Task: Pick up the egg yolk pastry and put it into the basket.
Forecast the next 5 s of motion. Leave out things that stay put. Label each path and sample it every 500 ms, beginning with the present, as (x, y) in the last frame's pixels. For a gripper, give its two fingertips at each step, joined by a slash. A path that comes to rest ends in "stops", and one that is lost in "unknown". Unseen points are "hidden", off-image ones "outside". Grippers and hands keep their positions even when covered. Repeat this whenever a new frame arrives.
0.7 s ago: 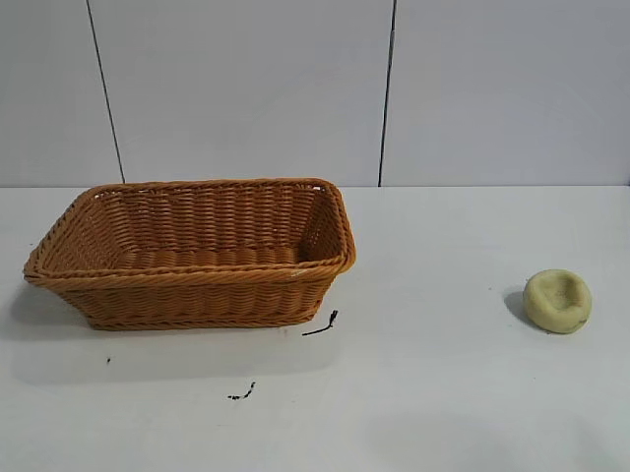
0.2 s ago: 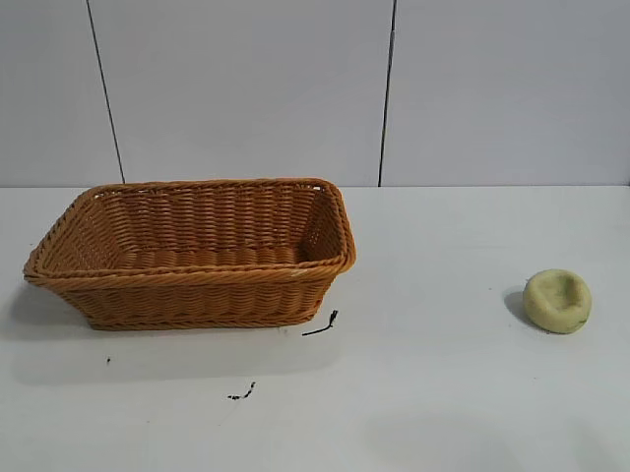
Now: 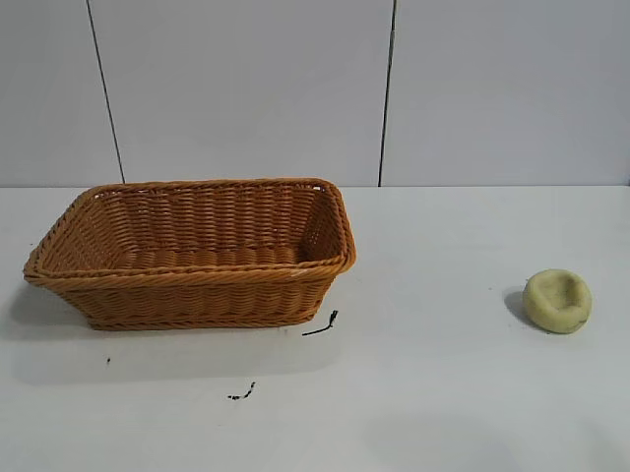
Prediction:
pale yellow egg yolk pastry: (557, 301) (557, 301) (557, 301) (557, 301) (557, 301) (557, 300) (557, 295) (557, 269) (494, 164) (393, 98) (264, 138)
robot's right gripper: outside outside outside (568, 176)/outside (513, 235)/(570, 234) (511, 300)/(566, 296) (527, 311)/(555, 309) (538, 285)/(552, 284) (535, 118)/(548, 117) (412, 89)/(424, 88) (223, 161)/(236, 159)

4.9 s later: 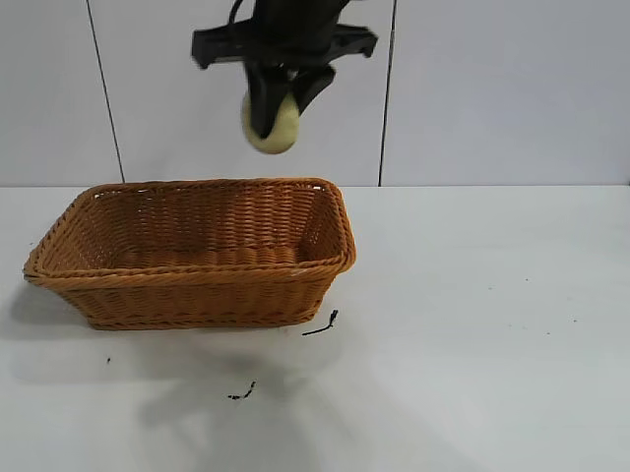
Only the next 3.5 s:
pale yellow egg yolk pastry: (270, 120) (247, 197) (229, 256) stops
robot's right gripper: (255, 128)/(268, 126) (214, 235)/(226, 232) (192, 228)/(244, 215) (272, 123)/(320, 121) (432, 107)/(477, 108) (506, 99)/(554, 100) (593, 124)/outside outside

